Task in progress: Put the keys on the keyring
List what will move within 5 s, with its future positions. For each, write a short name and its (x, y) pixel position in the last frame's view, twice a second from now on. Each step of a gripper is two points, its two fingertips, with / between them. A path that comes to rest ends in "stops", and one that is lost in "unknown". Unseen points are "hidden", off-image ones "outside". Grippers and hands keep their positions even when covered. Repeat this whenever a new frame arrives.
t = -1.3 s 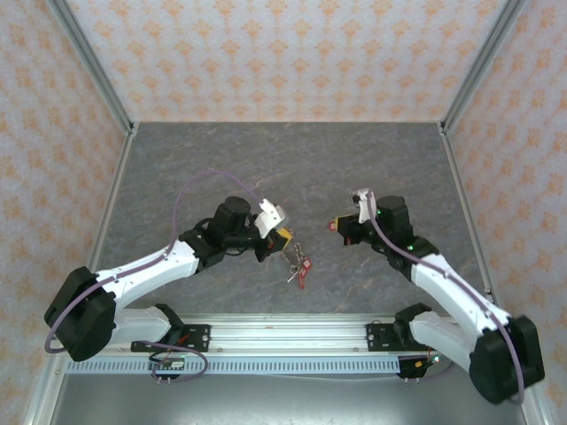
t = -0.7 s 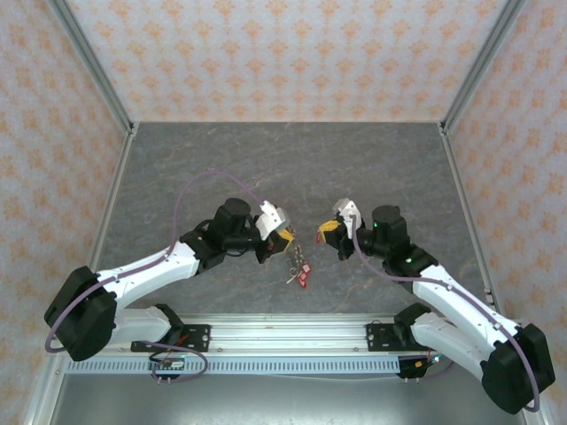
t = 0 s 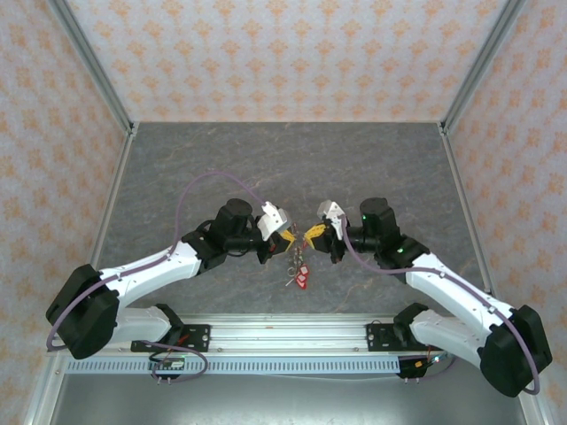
robot's right gripper: (307, 236)/(307, 236) (303, 239)/(303, 239) (299, 236)/(299, 236) (301, 235)/(301, 235) (303, 235)/(303, 235) (304, 237)/(306, 232) (305, 244)/(309, 236) stops

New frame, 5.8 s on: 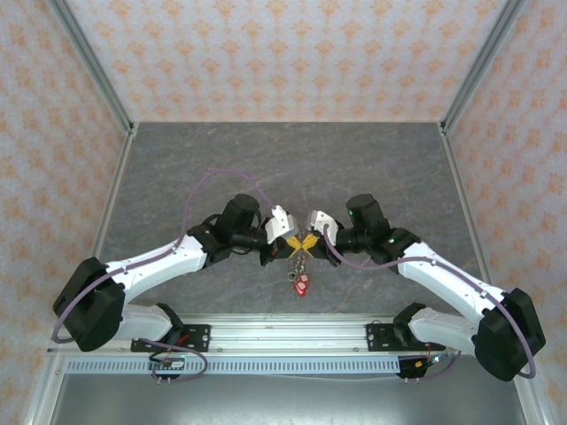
robot's left gripper: (300, 247)/(300, 247) (301, 245)/(301, 245) (294, 239)/(296, 247) (296, 234)/(298, 243) (299, 240)/(300, 245) (300, 241)/(301, 244) (302, 244)/(302, 244) stops

